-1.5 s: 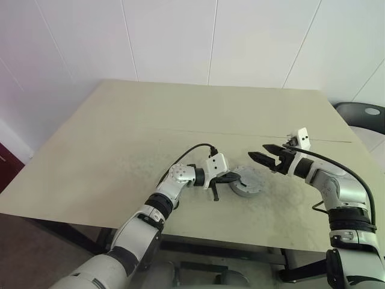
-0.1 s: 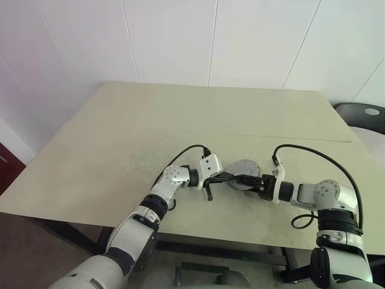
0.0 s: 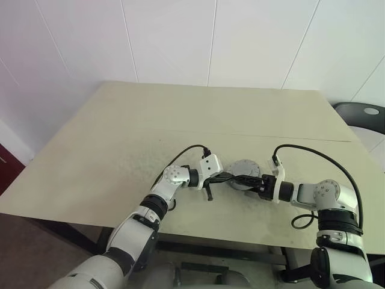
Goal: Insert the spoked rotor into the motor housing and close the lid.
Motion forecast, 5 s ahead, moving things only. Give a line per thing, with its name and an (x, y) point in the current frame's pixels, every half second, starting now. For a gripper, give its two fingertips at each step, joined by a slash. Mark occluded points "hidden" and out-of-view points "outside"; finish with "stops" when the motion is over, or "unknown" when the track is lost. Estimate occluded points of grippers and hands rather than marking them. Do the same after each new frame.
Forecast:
grey round motor housing with lid: (244, 175) (241, 164) (238, 153) (234, 151) (229, 153) (225, 155) (222, 154) (218, 151) (185, 138) (158, 136) (151, 138)
left gripper: (233, 177)/(233, 175) (223, 160)/(222, 162) (213, 144)/(210, 149) (211, 138)/(208, 145) (218, 143)/(215, 149) (225, 147)/(221, 154) (222, 144)/(218, 151) (217, 140)/(214, 147) (181, 129)/(180, 137) (153, 128)/(154, 135) (147, 130)/(148, 137)
right gripper: (233, 178)/(235, 183) (230, 167)/(232, 173) (228, 157)/(230, 163) (224, 156)/(226, 162) (219, 159)/(221, 164) (215, 161)/(217, 167) (212, 158)/(215, 164) (209, 154)/(211, 160) (214, 150)/(219, 157) stops

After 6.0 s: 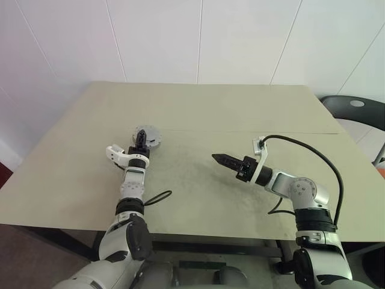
grey round motor housing with lid: (147, 138) (144, 140) (141, 143) (137, 146) (128, 152) (126, 153) (131, 151) stops
left gripper: (142, 129)/(144, 137) (140, 132)/(142, 139) (137, 134)/(139, 142) (133, 137)/(135, 145) (121, 141)/(123, 150) (124, 142)/(117, 149) (135, 140)/(115, 144) (168, 151)/(150, 141) (181, 154)/(165, 140) (183, 155)/(168, 140) (185, 157)/(170, 142)
right gripper: (212, 155)/(216, 161) (211, 156)/(215, 162) (210, 157)/(214, 163) (209, 157)/(213, 163) (208, 158)/(213, 165) (206, 161)/(214, 162) (203, 164)/(217, 156) (211, 154)/(225, 143) (217, 150)/(232, 139) (220, 148)/(236, 138) (223, 147)/(239, 137)

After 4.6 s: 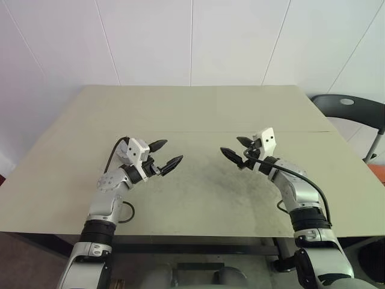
left gripper: (183, 155)/(168, 140) (185, 157)/(170, 142) (187, 159)/(172, 144) (187, 160)/(172, 144) (186, 160)/(172, 144) (186, 160)/(171, 144) (186, 160)/(171, 144) (185, 160)/(171, 144) (186, 160)/(171, 144) (186, 160)/(171, 145) (190, 163)/(175, 147)

